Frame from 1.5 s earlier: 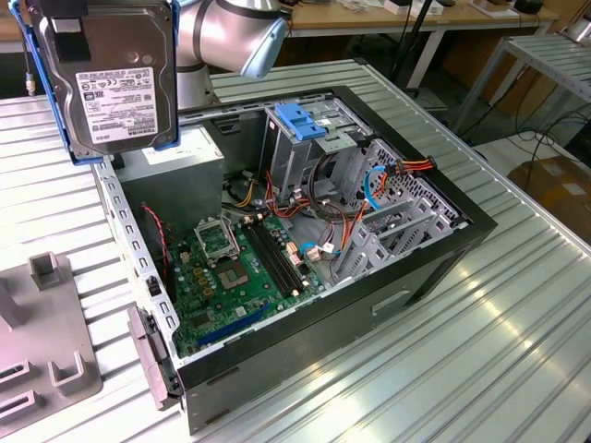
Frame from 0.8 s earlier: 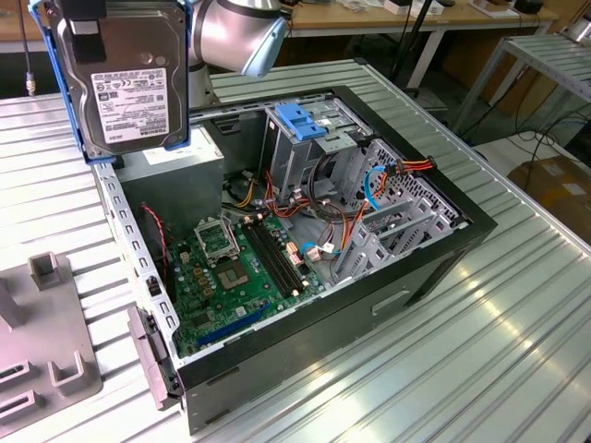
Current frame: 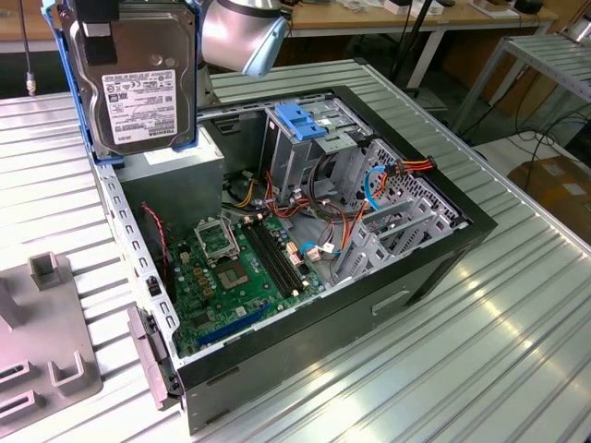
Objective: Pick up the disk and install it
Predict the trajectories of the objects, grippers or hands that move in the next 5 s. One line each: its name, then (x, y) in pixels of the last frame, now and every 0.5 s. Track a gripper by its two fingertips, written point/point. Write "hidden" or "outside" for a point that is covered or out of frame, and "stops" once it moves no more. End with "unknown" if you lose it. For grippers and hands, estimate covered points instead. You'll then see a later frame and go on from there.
hard disk in blue caddy: (133, 82) (139, 83) (145, 84) (153, 85) (160, 86) (168, 86) (177, 88) (187, 90) (194, 93) (200, 95) (208, 96)
gripper: (102, 50)/(110, 67) (110, 51)/(118, 67) (117, 52)/(125, 68) (125, 53)/(134, 69) (133, 54)/(142, 70) (141, 55)/(150, 71) (152, 56)/(161, 73) (161, 59)/(171, 76) (166, 63)/(177, 80) (176, 66)/(187, 82) (184, 67)/(195, 83)

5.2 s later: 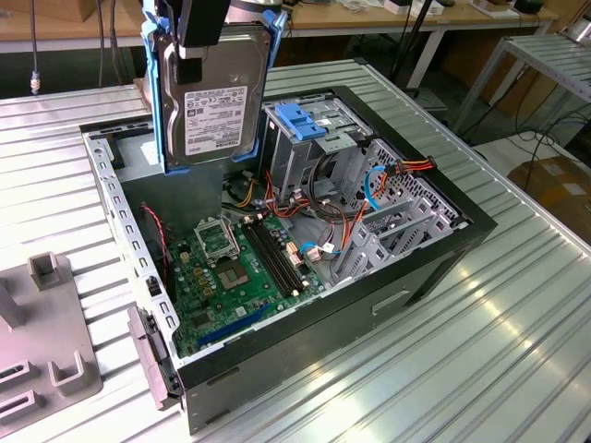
hard disk in blue caddy: (211, 97) (213, 98) (215, 99) (216, 100) (218, 101) (221, 102) (225, 102) (231, 102) (237, 102) (242, 102) (245, 102)
gripper: (184, 67)/(195, 83) (185, 68)/(196, 84) (187, 69)/(198, 86) (188, 71)/(199, 88) (190, 72)/(201, 89) (193, 72)/(205, 89) (198, 73)/(209, 89) (203, 73)/(215, 89) (209, 73)/(220, 89) (215, 72)/(227, 89) (218, 72)/(229, 89)

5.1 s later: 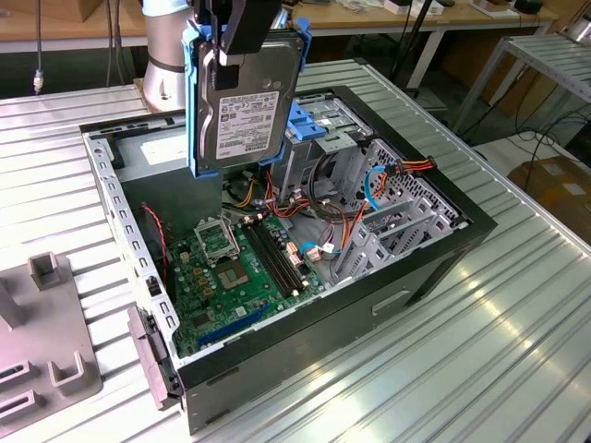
hard disk in blue caddy: (246, 102) (248, 104) (250, 105) (253, 107) (256, 108) (259, 110) (266, 114) (272, 117) (279, 121) (286, 124) (296, 123)
gripper: (218, 72)/(230, 89) (221, 73)/(233, 90) (223, 74)/(235, 90) (229, 78)/(241, 95) (231, 80)/(243, 97) (231, 80)/(243, 97) (233, 81)/(245, 98) (240, 90)/(253, 108) (245, 96)/(259, 115) (260, 95)/(274, 113) (274, 94)/(288, 111)

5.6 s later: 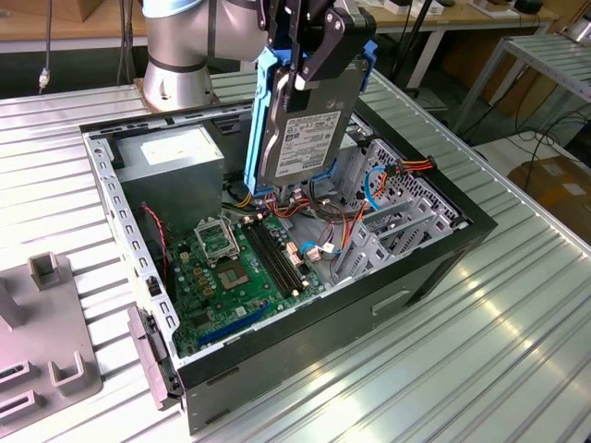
hard disk in blue caddy: (308, 122) (309, 122) (311, 123) (313, 125) (317, 130) (321, 134) (325, 138) (329, 143) (331, 145) (334, 145) (337, 144)
gripper: (285, 93)/(300, 109) (286, 92)/(300, 109) (287, 93)/(301, 110) (290, 96)/(304, 113) (294, 101)/(309, 119) (298, 105)/(313, 123) (302, 110)/(318, 129) (308, 116)/(324, 135) (308, 116)/(324, 135) (311, 116)/(327, 134) (316, 115)/(332, 133)

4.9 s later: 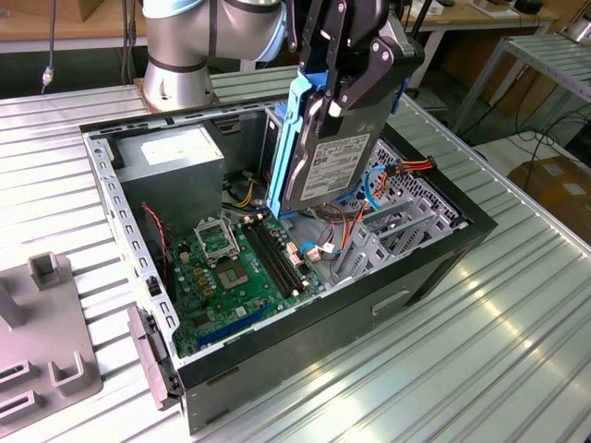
hard disk in blue caddy: (337, 144) (342, 143) (347, 144) (353, 149) (358, 152) (364, 153) (368, 153) (371, 153) (371, 153) (373, 153) (376, 152)
gripper: (315, 115)/(331, 133) (321, 114)/(338, 132) (324, 114)/(341, 132) (330, 120)/(347, 139) (336, 124)/(353, 143) (343, 125)/(360, 144) (348, 125)/(366, 144) (351, 125)/(369, 144) stops

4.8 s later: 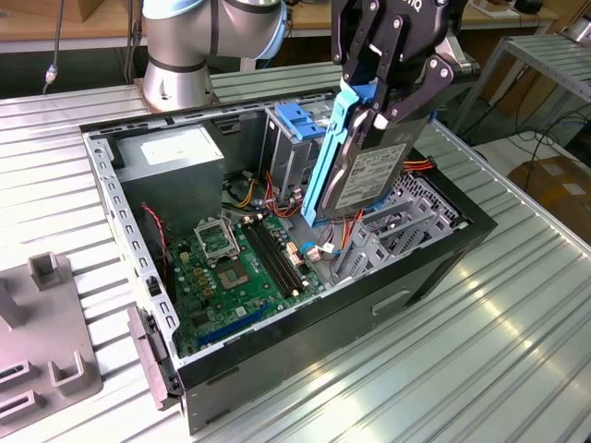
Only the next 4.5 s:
hard disk in blue caddy: (374, 152) (380, 152) (385, 152) (391, 152) (397, 152) (405, 152) (413, 152) (420, 152) (425, 153) (428, 153)
gripper: (353, 125)/(371, 143) (357, 124)/(375, 142) (361, 127)/(379, 146) (372, 126)/(390, 144) (384, 124)/(402, 142) (397, 123)/(415, 140) (405, 123)/(423, 140) (410, 124)/(428, 141) (416, 125)/(434, 142) (419, 126)/(437, 142)

